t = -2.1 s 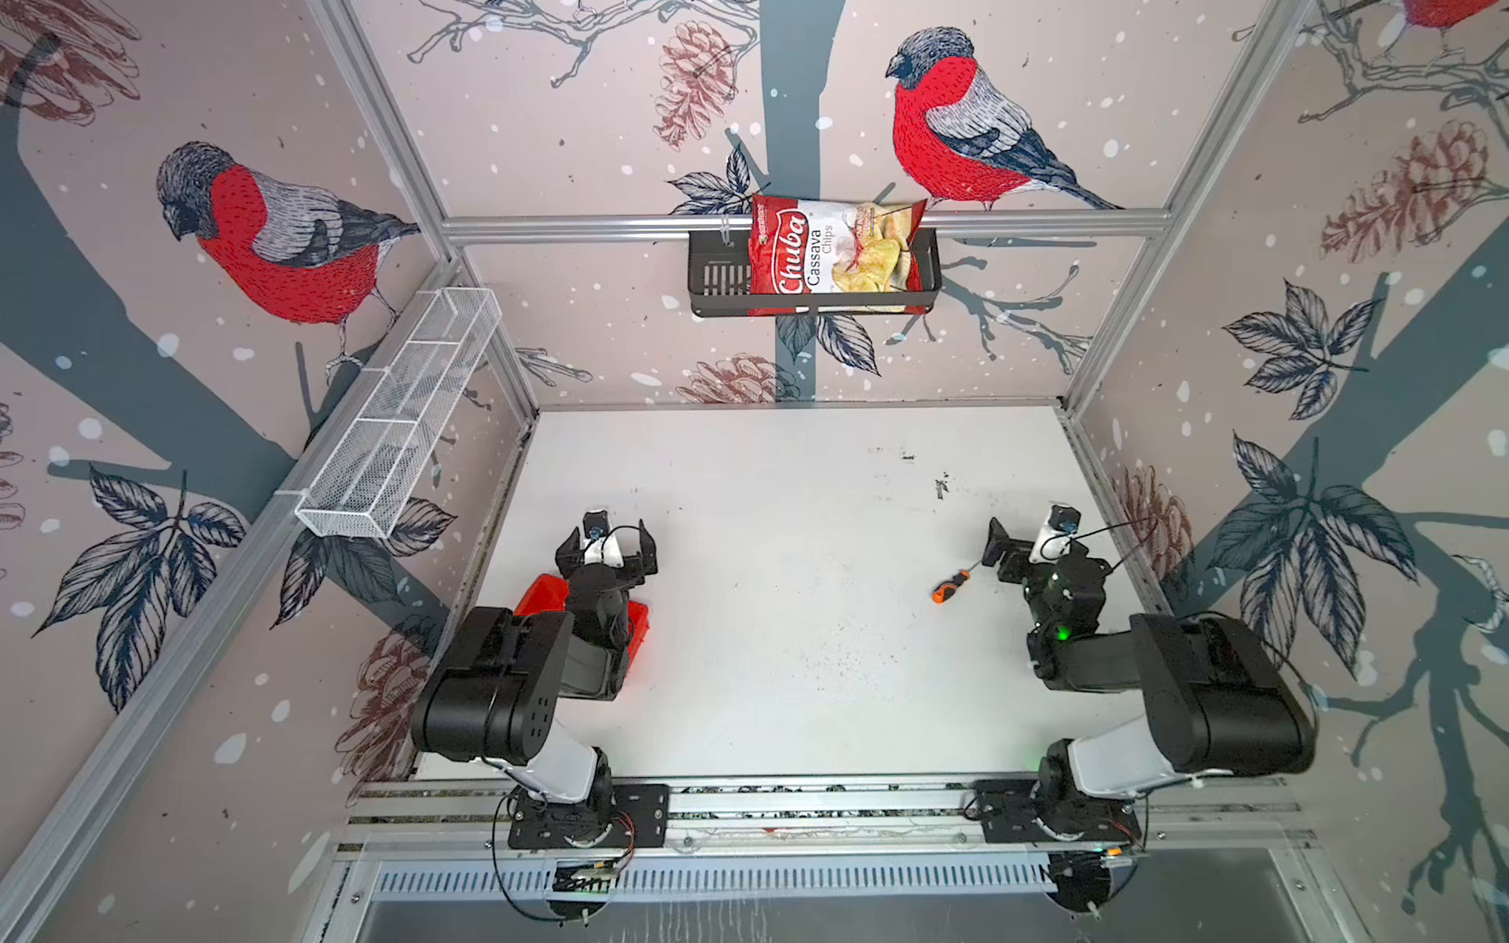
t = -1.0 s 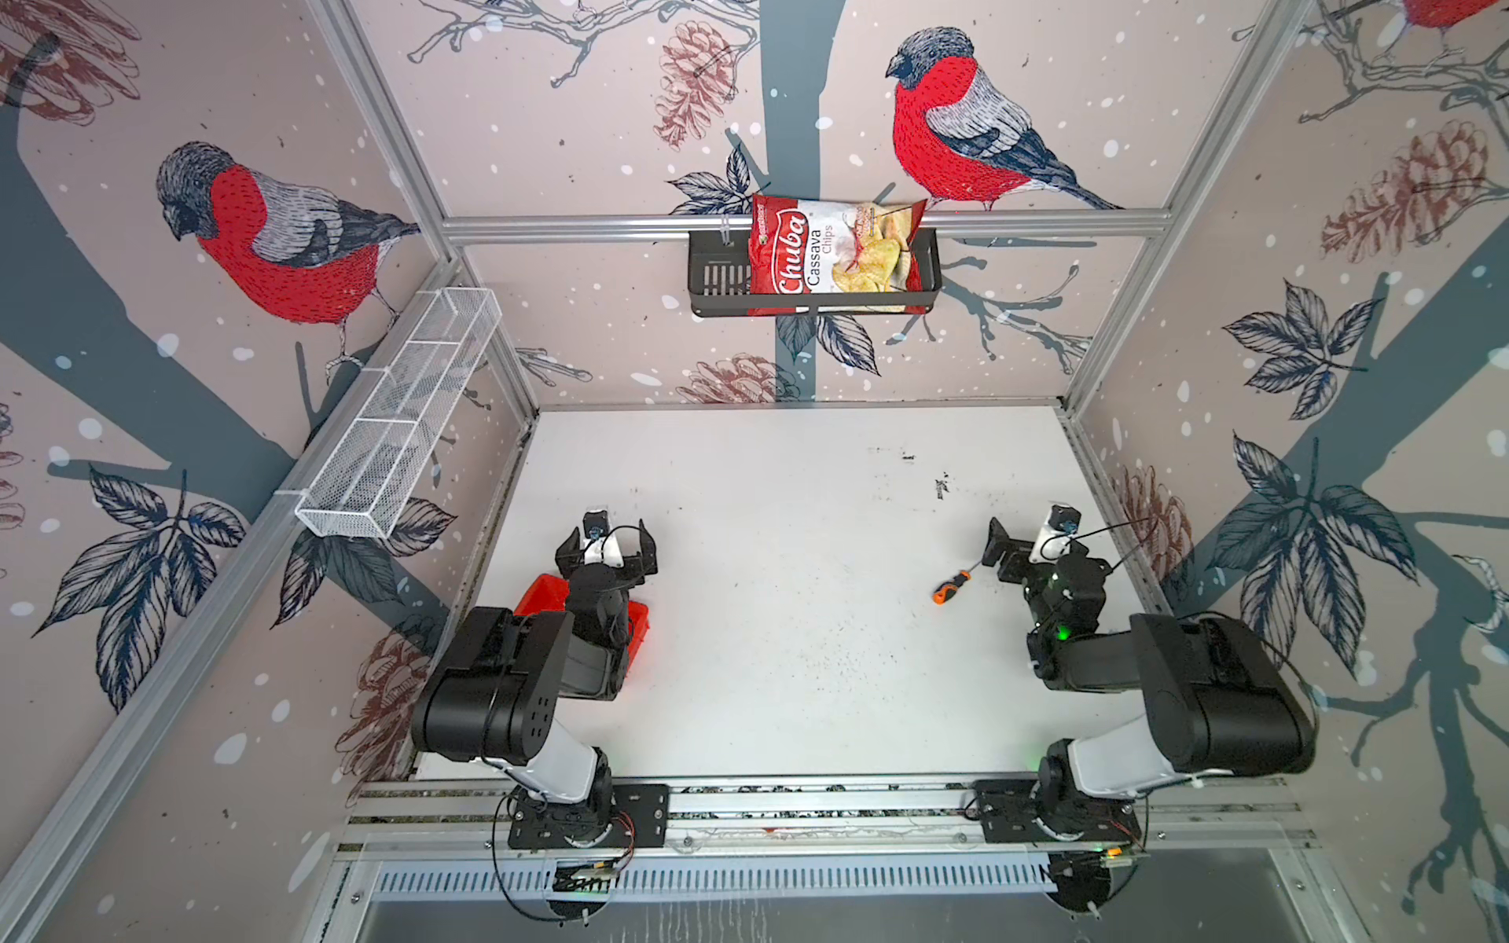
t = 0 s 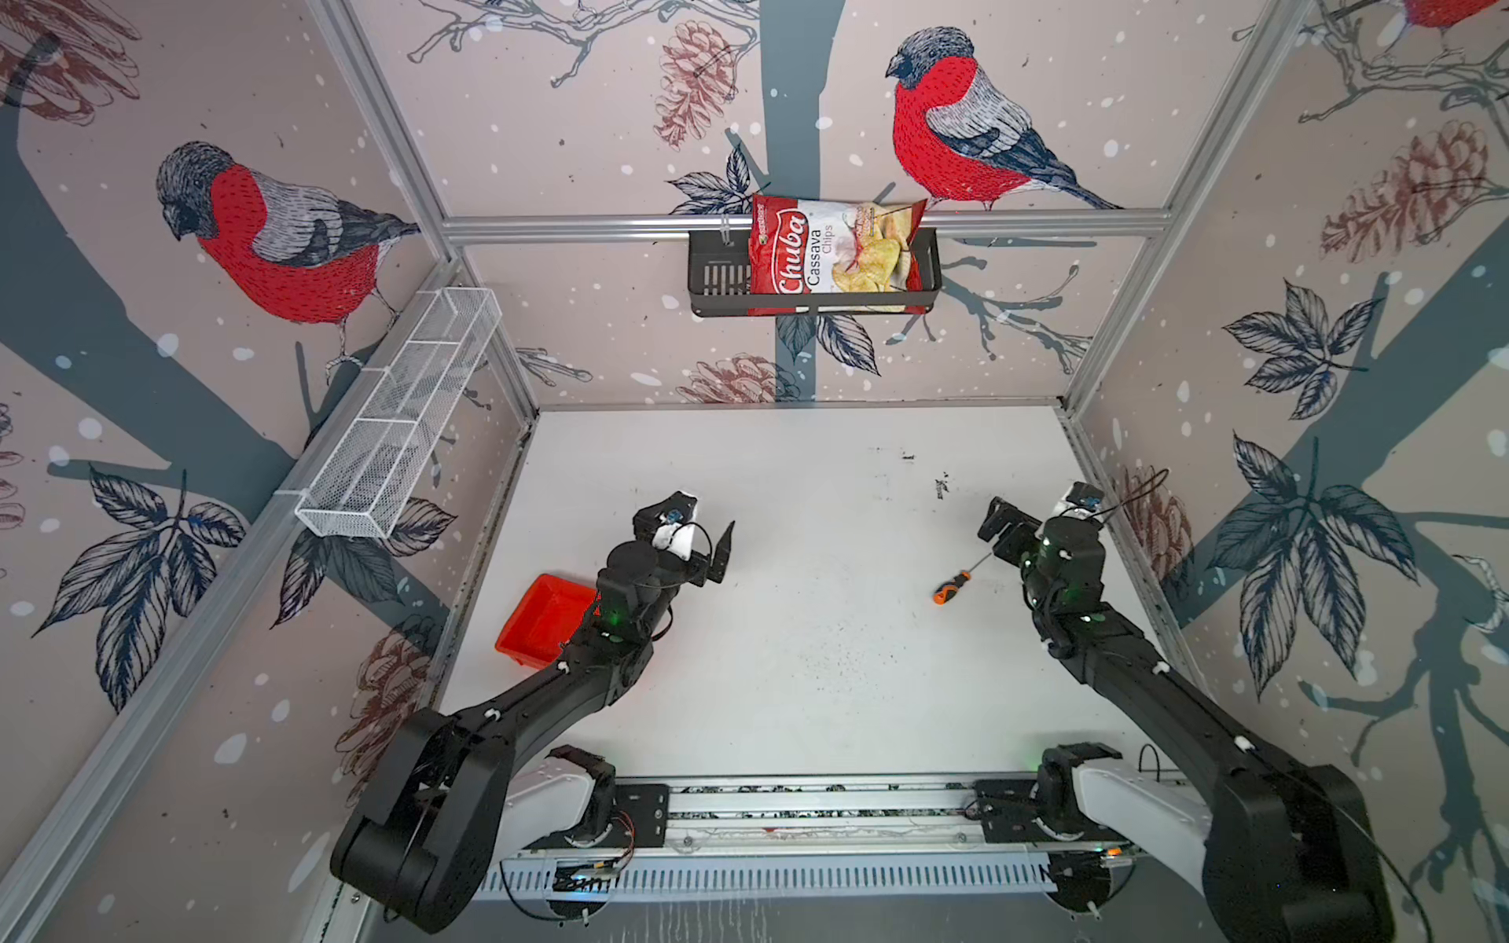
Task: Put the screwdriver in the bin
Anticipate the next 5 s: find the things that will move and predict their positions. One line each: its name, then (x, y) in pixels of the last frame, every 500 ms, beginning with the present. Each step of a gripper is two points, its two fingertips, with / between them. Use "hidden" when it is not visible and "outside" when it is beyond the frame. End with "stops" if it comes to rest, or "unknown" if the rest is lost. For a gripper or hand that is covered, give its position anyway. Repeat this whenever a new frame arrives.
orange-handled screwdriver: (960, 578) (960, 578) (960, 578) (957, 580) (955, 580) hidden (909, 513) (861, 493) (840, 496) (820, 500) (802, 502)
robot's left gripper: (676, 499)/(732, 523) (765, 515)/(808, 560) (792, 538)/(826, 592) (787, 536)/(823, 589) (787, 534)/(824, 586) (783, 515)/(828, 555) (768, 496)/(819, 510) (788, 484)/(824, 484) (815, 487)/(835, 488) stops
robot's right gripper: (995, 501)/(1048, 528) (950, 537)/(1000, 568) (935, 554)/(977, 581) (933, 574)/(960, 589) (939, 579)/(951, 586) (941, 563)/(954, 569) (907, 516)/(920, 518) (858, 509)/(868, 505) (830, 514)/(838, 507) stops

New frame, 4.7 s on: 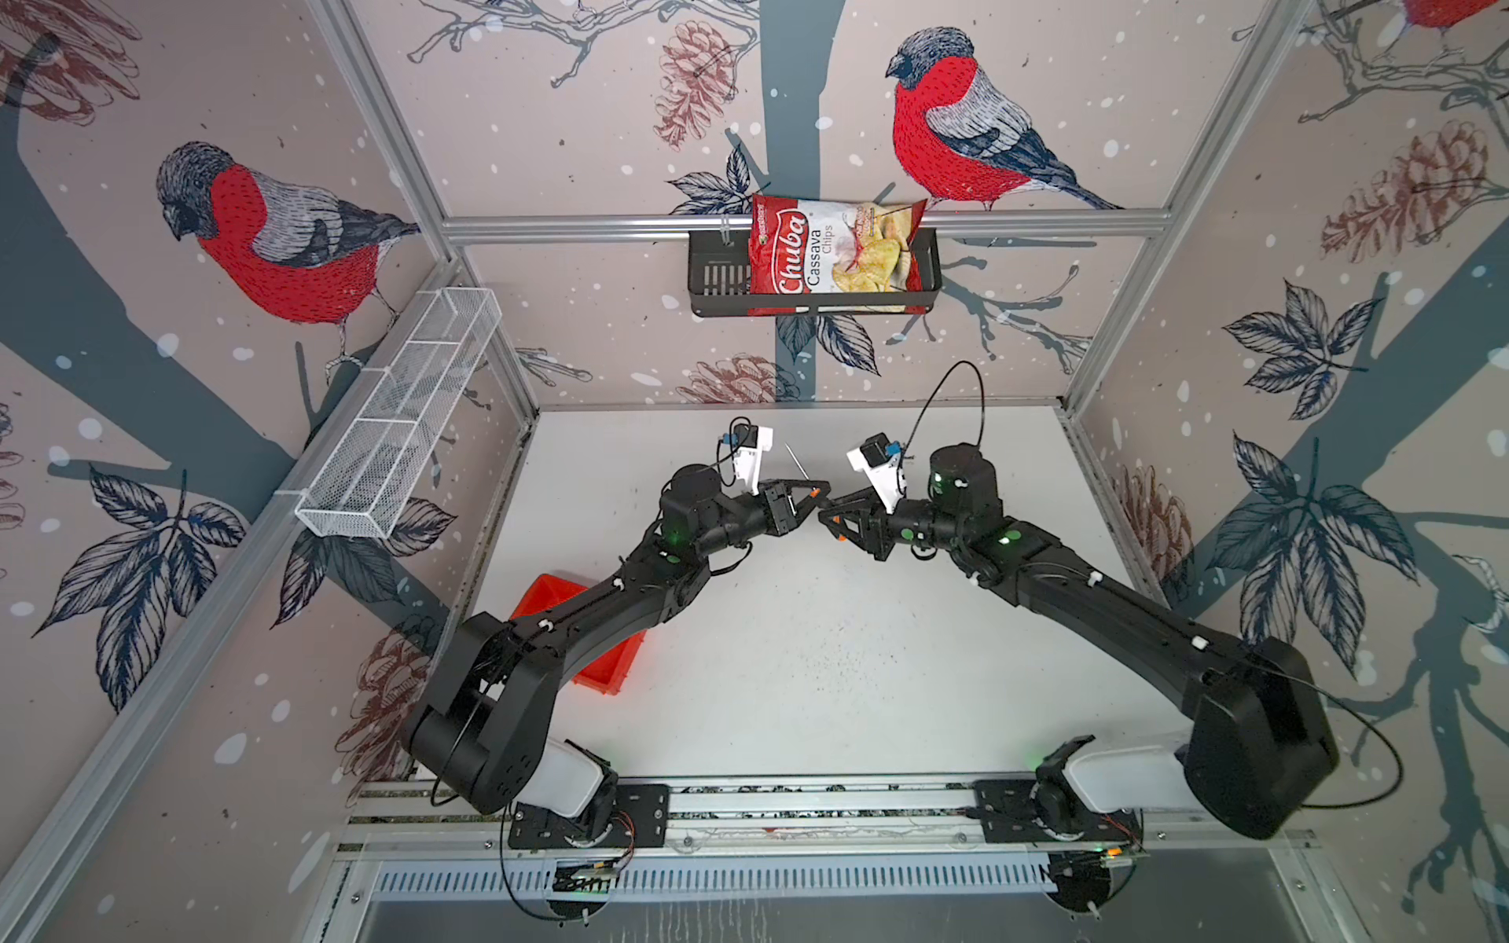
orange-handled screwdriver: (820, 500) (789, 503) (758, 506) (703, 537) (651, 586) (619, 619) (592, 634) (584, 637) (587, 642) (590, 654) (587, 663)
robot's left gripper: (822, 487)/(830, 487) (819, 485)/(824, 485) (770, 487)/(776, 486) (694, 520)/(701, 516) (635, 577)/(644, 571) (611, 610)/(620, 602) (575, 624)/(585, 615) (558, 622)/(568, 613) (576, 637)/(584, 627) (578, 649)/(593, 627) (565, 628)/(592, 589)
robot's right gripper: (820, 516)/(827, 507) (817, 515)/(828, 501) (792, 531)/(815, 493) (742, 561)/(760, 509) (715, 579)/(727, 522) (716, 588)/(725, 529) (712, 591)/(721, 533) (715, 591)/(724, 531) (717, 591)/(727, 531) (713, 588)/(721, 528) (718, 573)/(729, 515)

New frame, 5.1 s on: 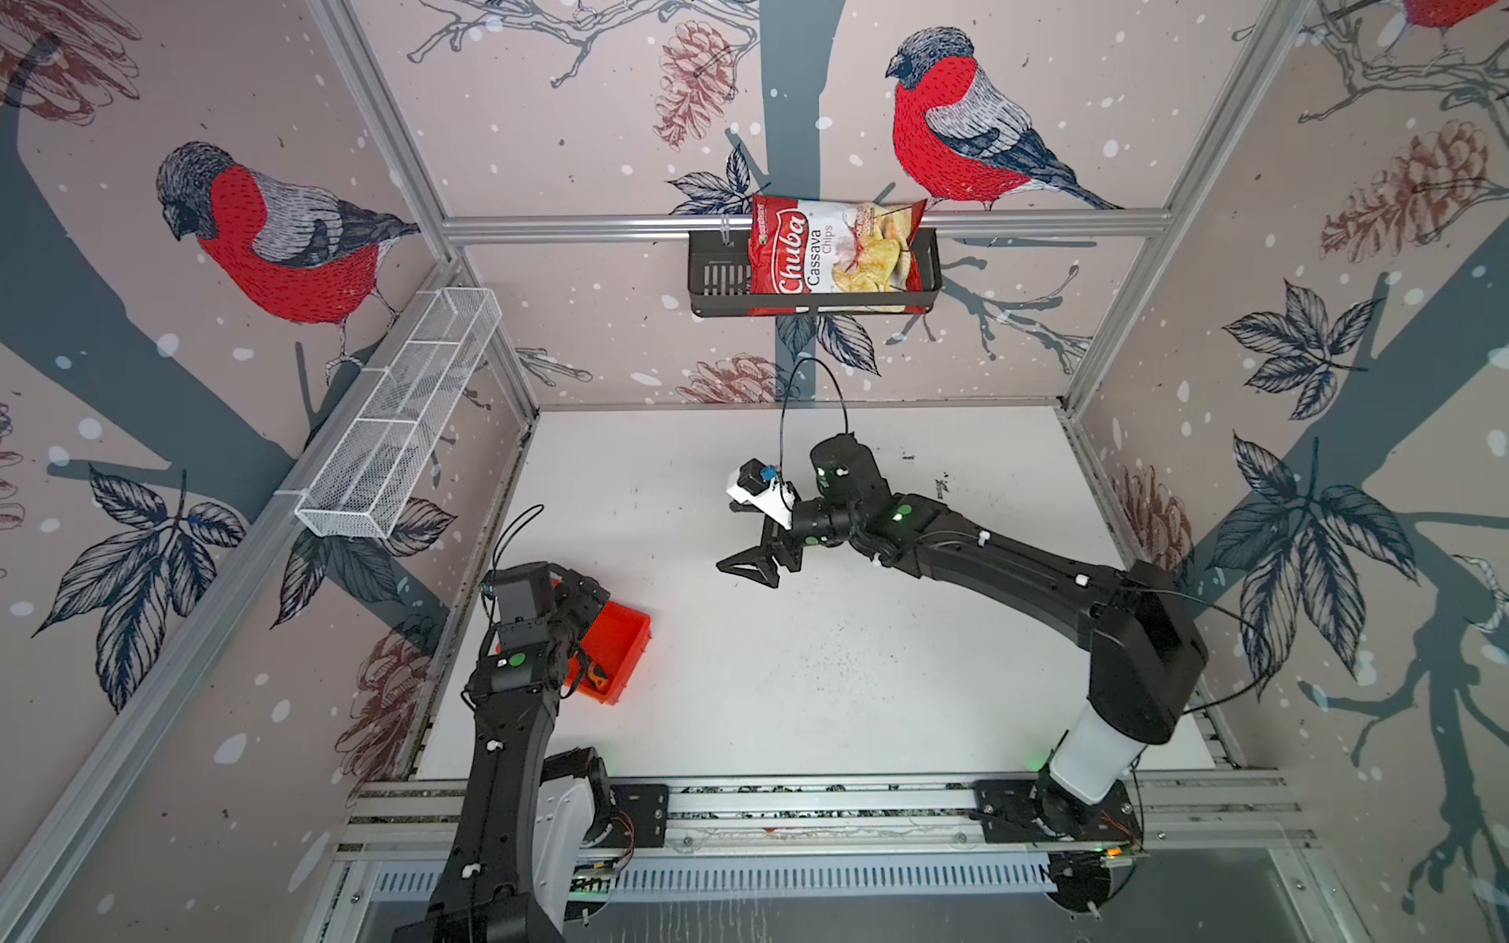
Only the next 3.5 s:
robot's left gripper: (564, 625)/(593, 582) (562, 579)/(602, 530) (576, 519)/(633, 493) (579, 506)/(640, 498) (558, 537)/(619, 529) (561, 513)/(624, 506) (575, 493)/(636, 488) (582, 539)/(640, 533)
robot's right gripper: (719, 566)/(731, 509) (747, 542)/(767, 489) (811, 500)/(851, 463) (923, 483)/(979, 472) (1000, 537)/(1061, 546) (1007, 530)/(1065, 545) stops

